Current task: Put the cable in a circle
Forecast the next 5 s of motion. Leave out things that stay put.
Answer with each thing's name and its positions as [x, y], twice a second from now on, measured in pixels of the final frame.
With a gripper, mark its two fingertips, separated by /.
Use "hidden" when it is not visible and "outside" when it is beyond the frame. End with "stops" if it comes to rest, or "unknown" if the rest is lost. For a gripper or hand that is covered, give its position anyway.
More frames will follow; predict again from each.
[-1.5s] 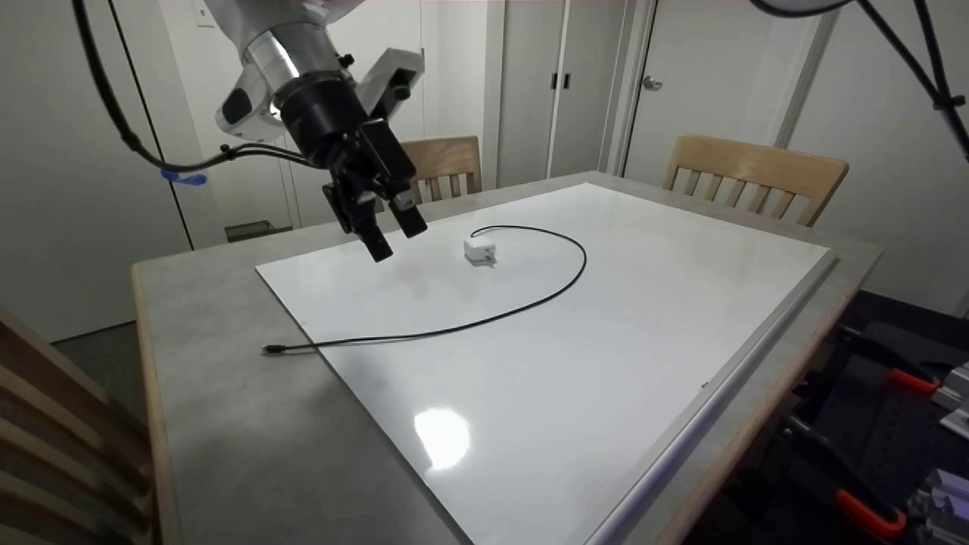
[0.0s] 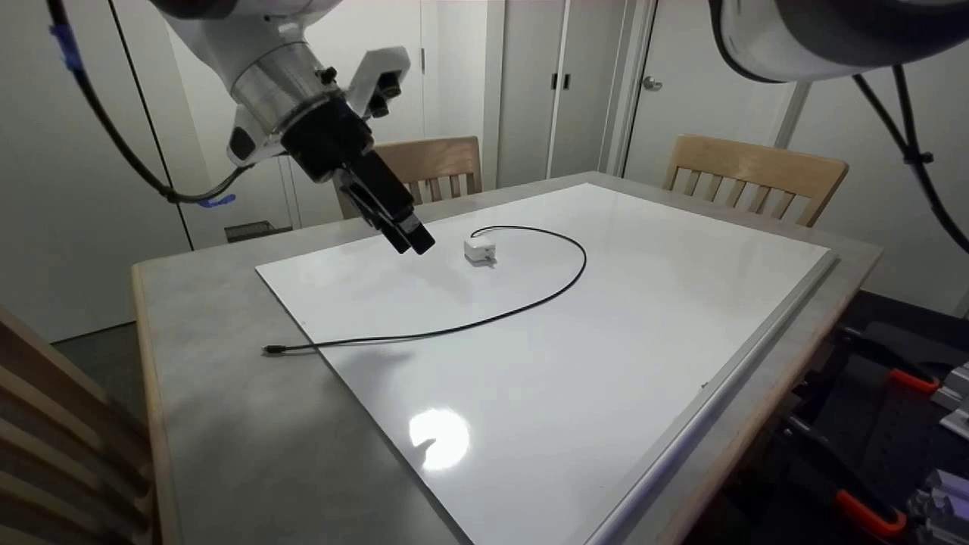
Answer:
gripper: [407, 251]/[427, 251] [383, 237]/[395, 254] [351, 244]/[360, 271] [289, 242]/[278, 285] [216, 229]/[190, 275] [191, 240]/[160, 286] [185, 262]/[142, 302] [245, 264]/[207, 294] [267, 298]/[236, 333] [273, 314]/[257, 356] [278, 321]/[270, 368]

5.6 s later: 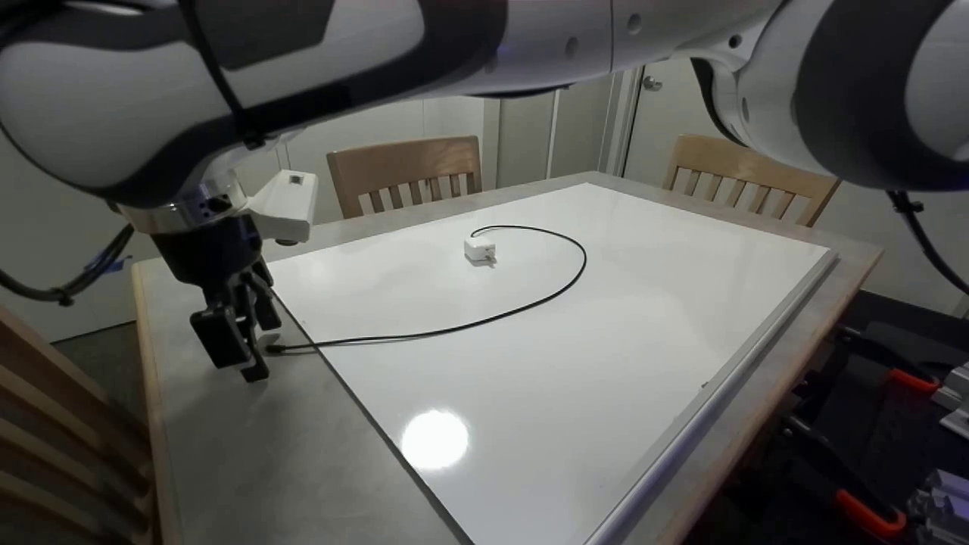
gripper: [271, 328]/[260, 376] [269, 331]/[258, 373] [263, 343]/[257, 364] [258, 354]/[257, 356] [258, 354]/[258, 355] [267, 346]/[267, 347] [284, 331]/[283, 332] [289, 318]/[288, 318] [290, 310]/[290, 311] stops

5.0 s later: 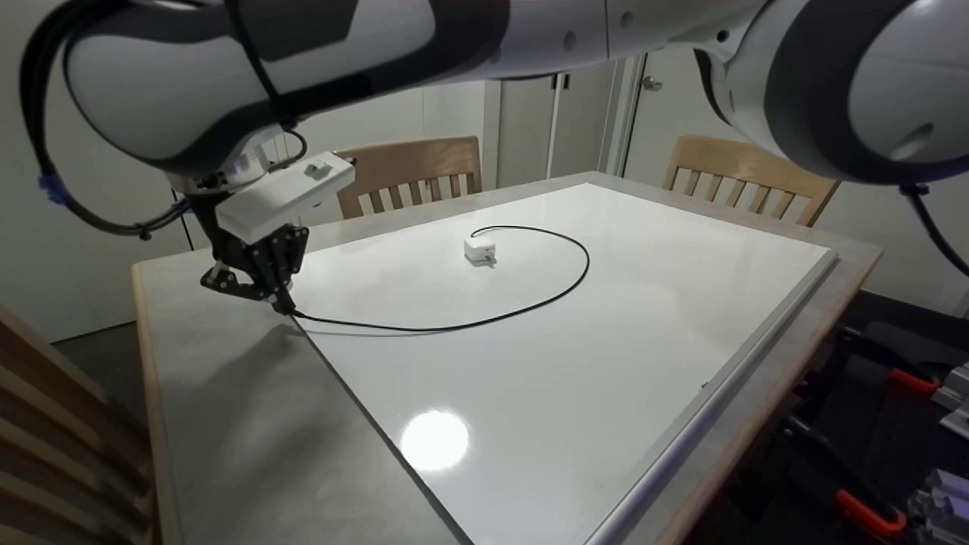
black cable: [466, 294] [473, 292] [493, 289] [509, 286] [515, 285] [520, 280] [530, 272] [536, 265] [538, 262] stops
gripper: [285, 310]/[284, 310] [303, 298]/[303, 299] [344, 285]/[343, 285] [404, 271]/[404, 271] [409, 271]/[408, 271] [434, 260]/[434, 260] [457, 247]/[457, 247] [479, 232]/[478, 233] [490, 225]/[489, 225] [516, 223]/[516, 223] [533, 223]/[533, 223]

